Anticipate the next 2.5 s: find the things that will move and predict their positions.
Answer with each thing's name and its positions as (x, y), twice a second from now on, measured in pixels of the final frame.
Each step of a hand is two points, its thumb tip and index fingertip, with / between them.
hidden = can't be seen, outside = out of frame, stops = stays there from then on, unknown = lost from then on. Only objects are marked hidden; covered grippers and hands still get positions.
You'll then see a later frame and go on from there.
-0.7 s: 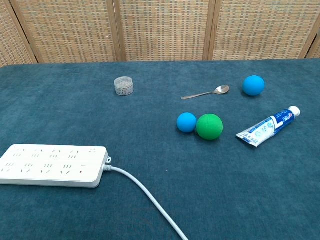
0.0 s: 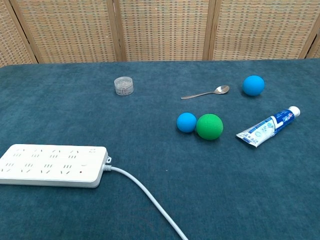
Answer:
robot hand: outside (0, 138)/(21, 130) (39, 157)/(71, 151) (56, 166)/(86, 161) (57, 166)/(86, 162) (0, 91)/(8, 80)

